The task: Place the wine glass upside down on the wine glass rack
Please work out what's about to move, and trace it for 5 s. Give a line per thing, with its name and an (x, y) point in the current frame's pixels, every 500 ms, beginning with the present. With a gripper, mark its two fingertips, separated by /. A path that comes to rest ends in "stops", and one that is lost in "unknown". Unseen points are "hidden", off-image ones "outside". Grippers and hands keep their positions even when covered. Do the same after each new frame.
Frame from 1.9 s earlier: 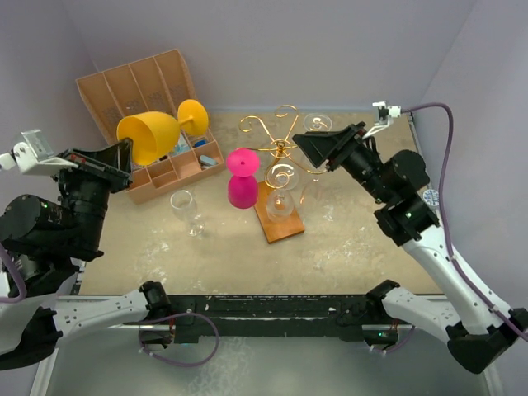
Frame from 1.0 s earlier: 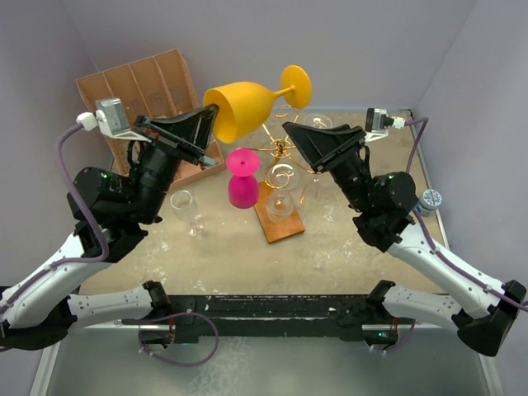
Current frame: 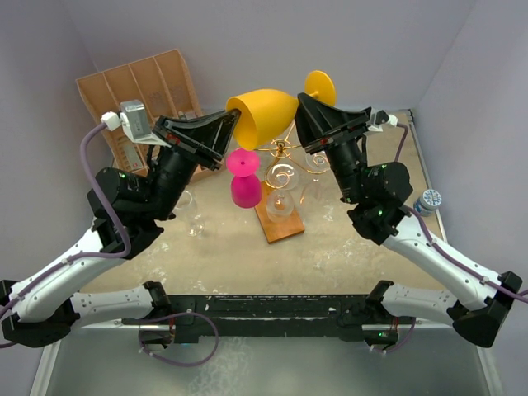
yellow wine glass: (276, 112) (277, 123) (302, 136) (295, 168) (291, 189) (272, 209) (253, 221) (247, 215) (241, 213) (235, 212) (228, 205)
robot's left gripper: (237, 109)/(237, 109) (239, 126)/(240, 126) (208, 140)/(217, 142) (195, 150)/(203, 154) (213, 159)/(219, 159) (241, 180)/(247, 177) (217, 194)/(223, 188) (225, 200)/(231, 193) (205, 192)/(208, 184) (221, 193)/(224, 184) (223, 189)/(223, 189)
robot's right gripper: (301, 94)/(294, 99) (298, 96)/(297, 97) (323, 106)/(322, 107) (306, 140)/(307, 140) (296, 171)/(296, 170) (263, 196)/(263, 195) (245, 207)/(246, 206) (239, 203)/(240, 202) (236, 199)/(237, 198) (226, 203)/(226, 202) (222, 205)/(223, 198)

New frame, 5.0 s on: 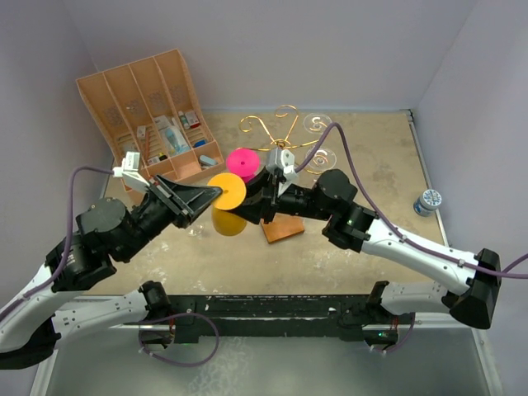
yellow wine glass: (228, 204) (181, 171) (197, 139) (226, 108) (263, 104) (269, 113) (272, 121) (277, 124) (284, 123) (287, 120) (275, 121)
robot's left gripper: (220, 188)/(221, 188) (160, 157)/(160, 157) (204, 123)/(205, 123) (235, 90)/(235, 89) (272, 94)/(272, 94) (272, 103)/(272, 103) (274, 111)/(274, 111) (278, 111)/(278, 111) (282, 106)/(283, 106) (285, 103)/(285, 103) (277, 102)/(277, 101)
robot's right gripper: (222, 207)/(224, 196) (246, 219)/(252, 188) (273, 206)/(281, 175) (275, 207)/(283, 177) (287, 209)/(293, 179) stops

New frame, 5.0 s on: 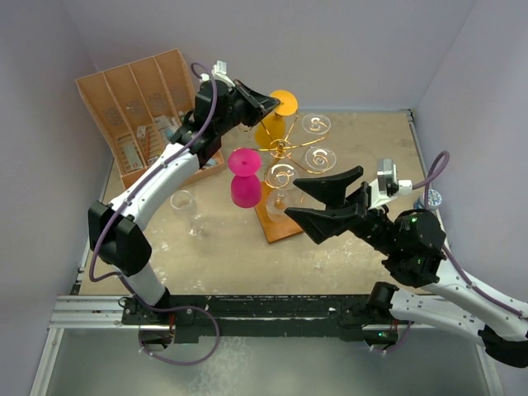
clear wine glass: (187, 213) (187, 213) (187, 213) (187, 213) (187, 213) (187, 213) (186, 213) (173, 202) (149, 168) (140, 136) (150, 120)
robot's left gripper: (277, 101)/(277, 101) (268, 106)/(270, 104) (246, 106)/(256, 99) (185, 144)/(202, 138) (185, 190)/(196, 187) (188, 199)/(197, 197) (193, 201)/(194, 201) (178, 196)/(179, 195) (144, 165)/(144, 165) (126, 141)/(127, 140) (129, 130)/(129, 130)
robot's right gripper: (286, 207)/(294, 181) (285, 207)/(293, 180) (285, 204)/(293, 179) (284, 203)/(293, 180) (281, 202)/(291, 180) (284, 202)/(293, 180) (280, 202)/(289, 181) (266, 200)/(276, 181) (238, 176)/(247, 161) (215, 151)/(223, 146) (205, 111)/(208, 119)

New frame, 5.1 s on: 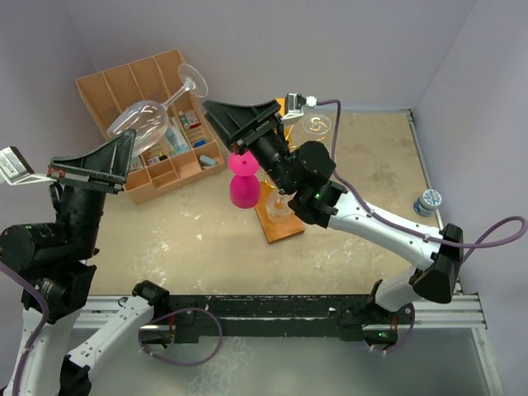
clear wine glass: (153, 116) (166, 114) (174, 112) (177, 116) (195, 132) (218, 154) (217, 162) (213, 167) (207, 175) (206, 177) (198, 169)
robot's left gripper: (132, 127)/(132, 127) (149, 122)/(149, 122) (153, 123)/(153, 123) (151, 131)/(152, 131) (110, 156)/(115, 153) (128, 145)/(135, 146) (179, 129)/(182, 127) (189, 139)/(188, 131) (196, 149)/(196, 143) (194, 151)/(194, 151) (172, 149)/(172, 149)
robot's right gripper: (206, 103)/(208, 113) (195, 95)/(196, 104) (186, 95)/(187, 98) (188, 96)/(188, 97) (210, 108)/(210, 108) (222, 140)/(223, 139) (217, 156)/(218, 156) (211, 163)/(211, 162) (203, 173)/(204, 172) (202, 178)/(203, 176) (212, 185)/(221, 159)

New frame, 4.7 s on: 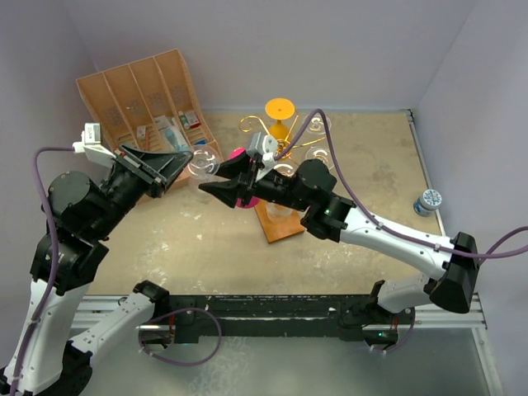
clear wine glass: (204, 174) (195, 166) (201, 157) (230, 152) (245, 148) (250, 140) (250, 132) (244, 130) (243, 132) (243, 136) (243, 140)
robot's left gripper: (191, 153)/(191, 152) (170, 148)/(170, 148) (195, 131)/(195, 131) (226, 124)/(226, 124) (244, 124)/(244, 124) (249, 116)/(249, 115) (247, 109)/(247, 109) (241, 106)/(241, 106) (236, 111)/(236, 111) (236, 116)/(237, 115) (231, 124)/(235, 120)
robot's right gripper: (200, 184)/(205, 170) (226, 184)/(235, 158) (265, 193)/(273, 166) (276, 203)/(281, 177) (276, 205)/(280, 179) stops

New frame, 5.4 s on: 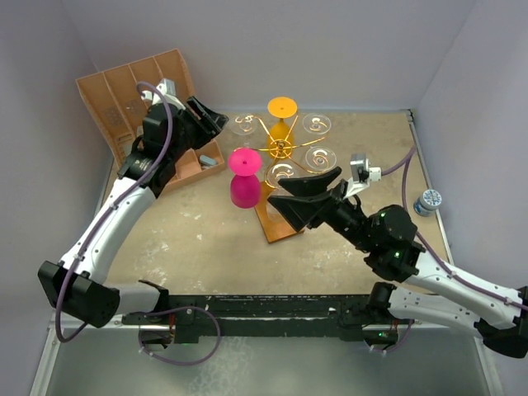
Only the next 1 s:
robot's left gripper: (213, 127)/(225, 118) (154, 143)/(174, 136) (111, 171)/(134, 161)
robot's right gripper: (271, 196)/(280, 180) (351, 173)/(369, 171) (377, 170)/(403, 176)

